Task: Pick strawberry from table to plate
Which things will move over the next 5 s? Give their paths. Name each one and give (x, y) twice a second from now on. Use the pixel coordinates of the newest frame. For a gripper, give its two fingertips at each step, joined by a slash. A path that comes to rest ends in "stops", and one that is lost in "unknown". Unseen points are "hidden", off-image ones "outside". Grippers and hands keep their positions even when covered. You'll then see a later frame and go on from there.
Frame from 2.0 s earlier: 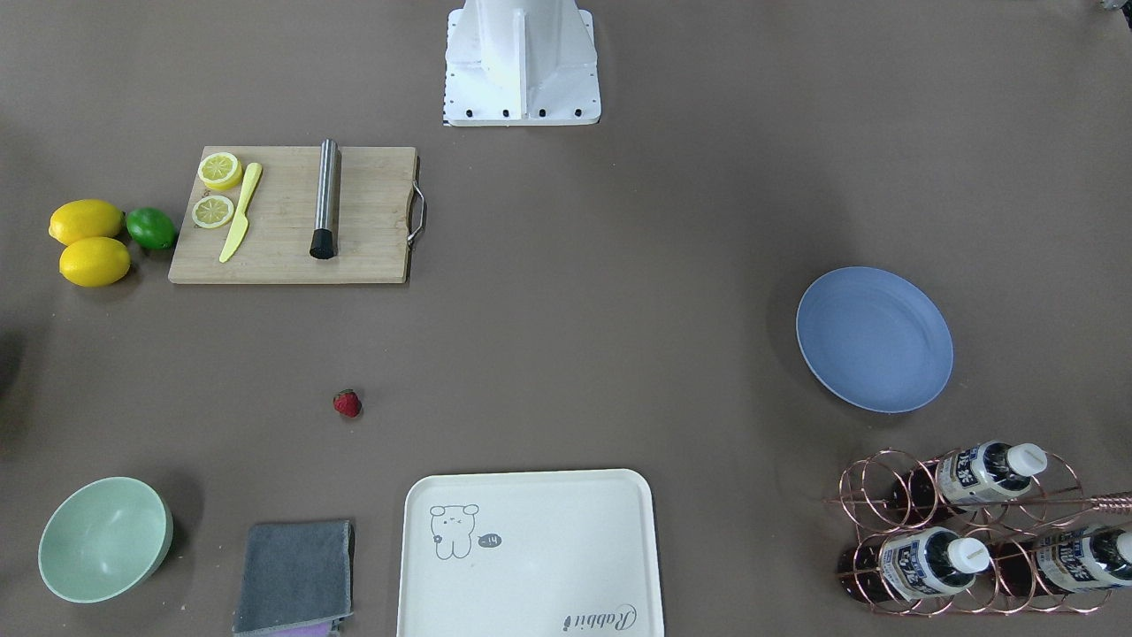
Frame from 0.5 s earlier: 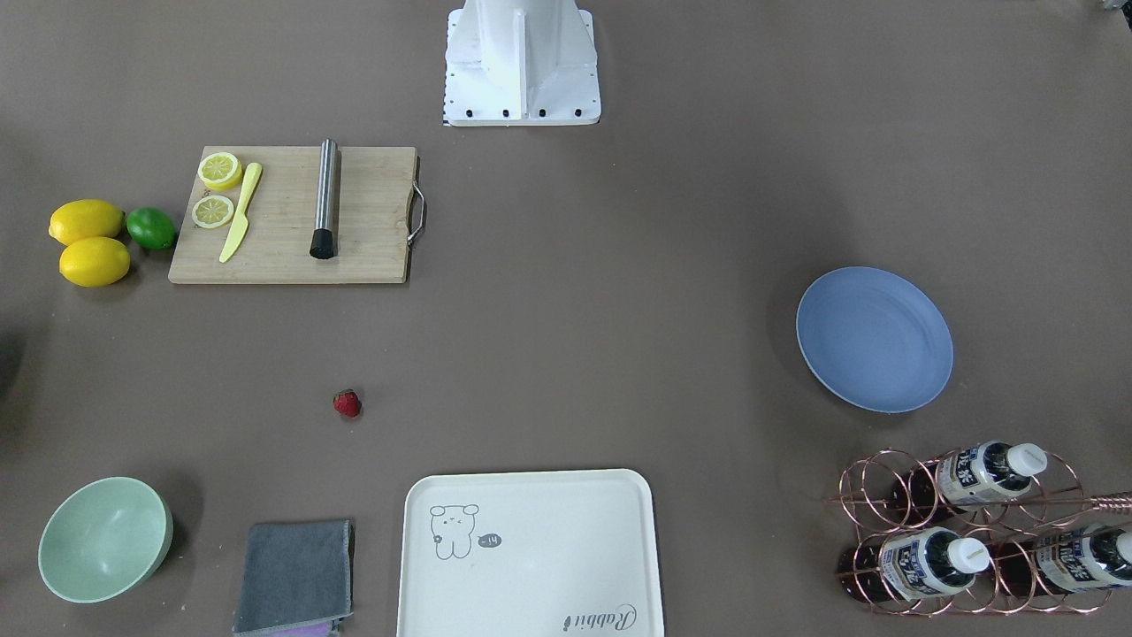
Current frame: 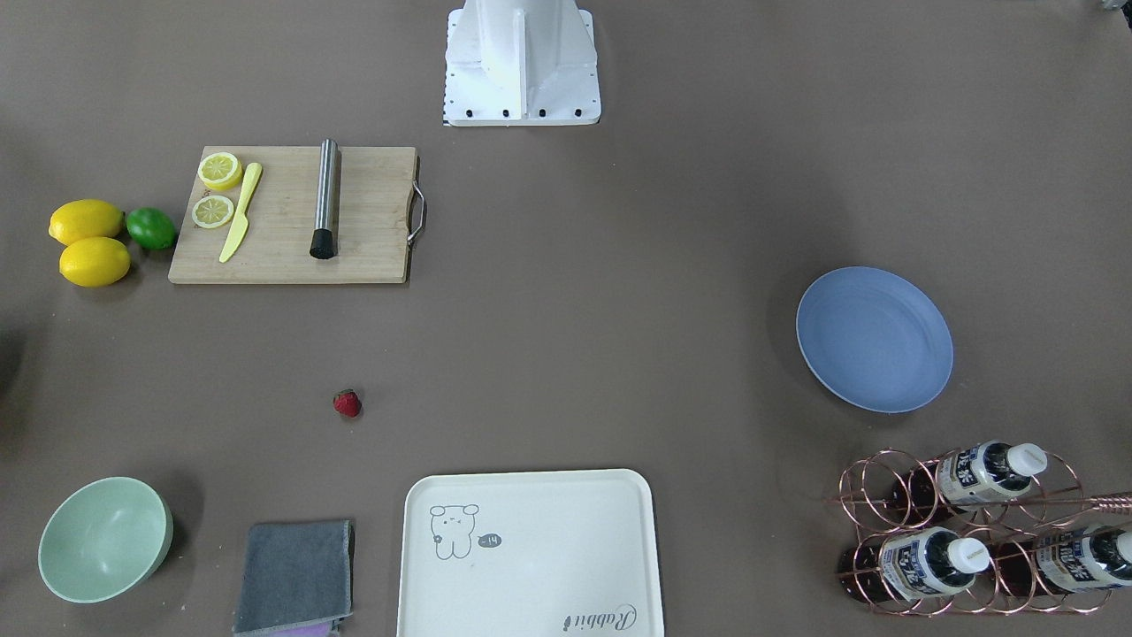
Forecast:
robot's left gripper: outside outside outside outside outside outside outside/(1105, 341) (1046, 346)/(989, 335) (983, 351)/(930, 342) (965, 351)/(920, 343) (944, 350)/(917, 345)
robot's right gripper: outside outside outside outside outside outside outside outside (72, 352)/outside (133, 358)/(58, 372) (143, 362)/(69, 374)

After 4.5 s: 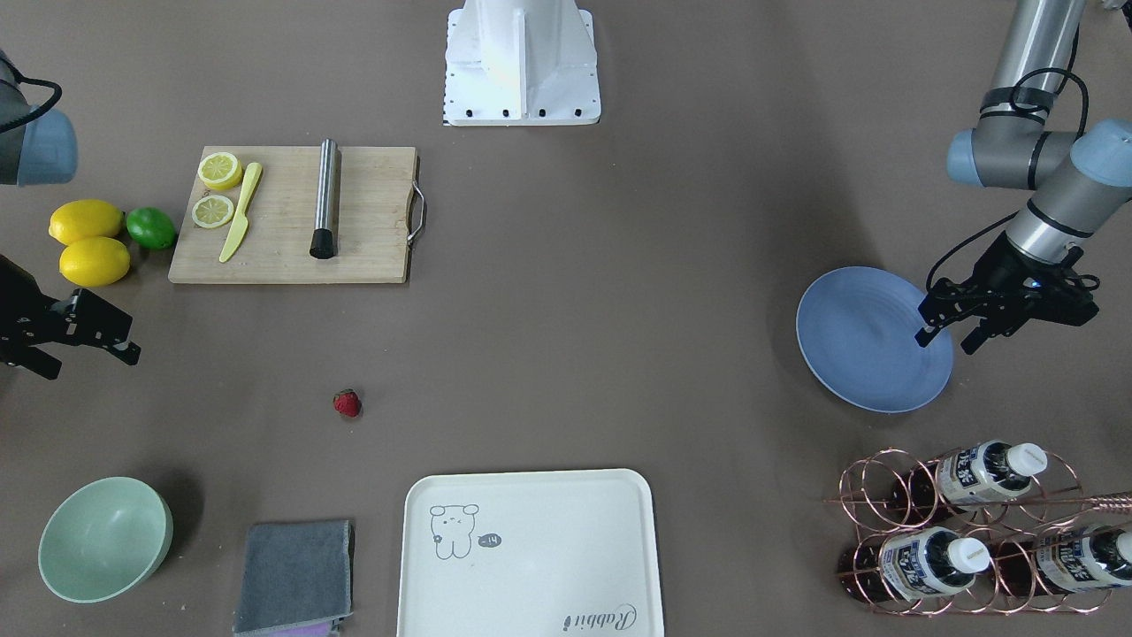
blue plate: (874, 340) (865, 337) (853, 333) (822, 322) (760, 305) (661, 283) (562, 260) (506, 250) (508, 255) stops
robot's left gripper: (965, 351)/(920, 343) (943, 350)/(917, 345) (926, 343)/(924, 343) (914, 331)/(911, 331) (840, 308)/(838, 308) (710, 276)/(708, 276) (595, 243)/(592, 243) (582, 240)/(580, 240) (580, 244)/(577, 244) (593, 250)/(576, 250) (617, 249)/(565, 250)
robot's right gripper: (133, 359)/(58, 372) (143, 362)/(69, 374) (146, 365)/(72, 377) (192, 368)/(119, 380) (287, 359)/(216, 375) (338, 354)/(269, 371) (344, 368)/(276, 383) (369, 380)/(301, 394) (372, 385)/(305, 398) (374, 385)/(306, 398) (376, 395)/(312, 407)

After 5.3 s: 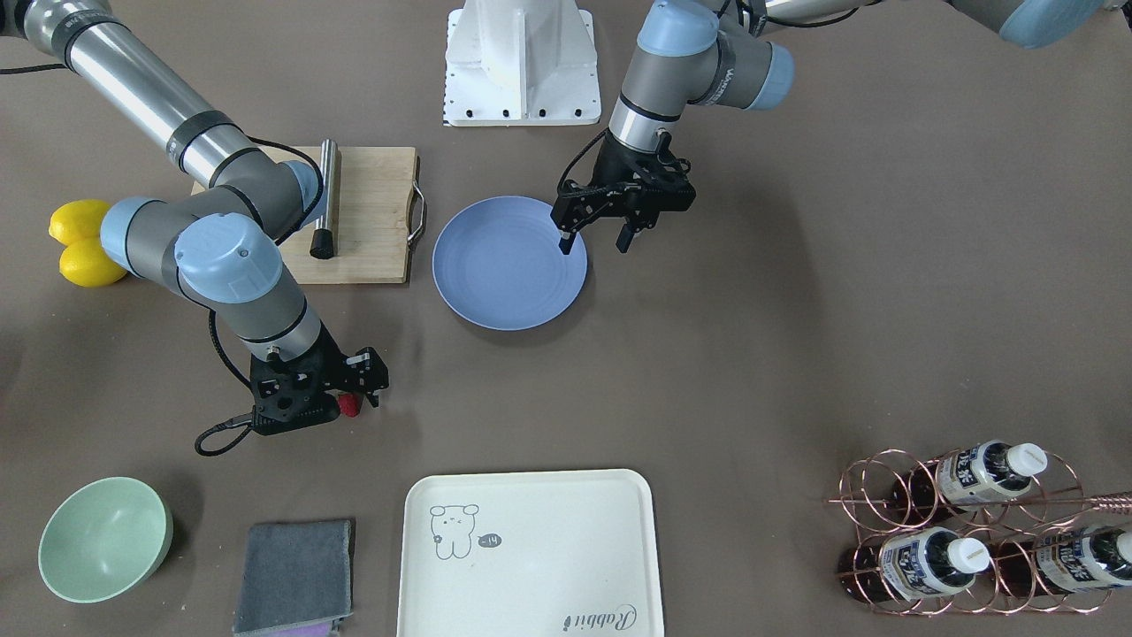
red strawberry: (347, 403) (347, 403) (347, 403) (348, 392) (373, 365) (427, 329) (482, 277) (491, 269) (498, 262) (505, 256) (511, 255)
robot's left gripper: (619, 251)/(566, 251) (621, 252)/(568, 252) (617, 251)/(564, 249) (625, 256)/(572, 255) (721, 300)/(663, 300) (854, 339)/(787, 340) (942, 343)/(874, 342) (976, 337)/(911, 336) (999, 332)/(932, 327) (1006, 333)/(939, 328) (1009, 333)/(942, 328)
robot's right gripper: (373, 404)/(311, 417) (376, 405)/(319, 418) (361, 411)/(335, 417) (353, 409)/(331, 414) (383, 370)/(360, 375) (441, 337)/(420, 342) (495, 284)/(475, 288) (516, 255)/(497, 259) (517, 255)/(498, 259) (530, 255)/(483, 263) (482, 249)/(413, 255)

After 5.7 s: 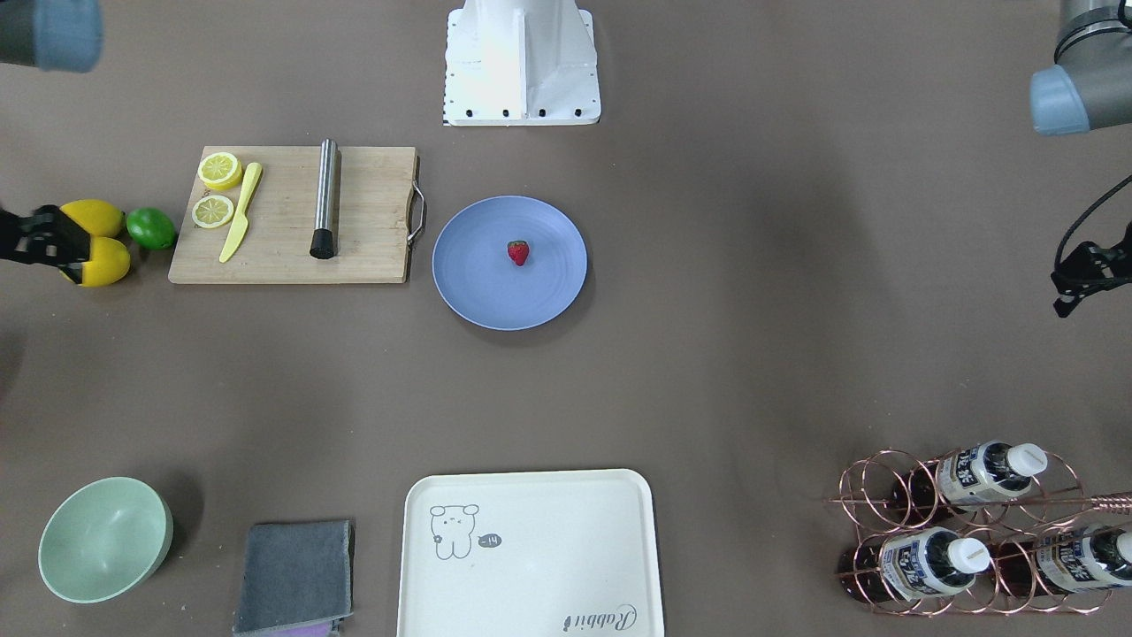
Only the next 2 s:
robot's left gripper: outside/(1058, 313) outside outside stops
robot's right gripper: (80, 276)/outside outside outside outside outside

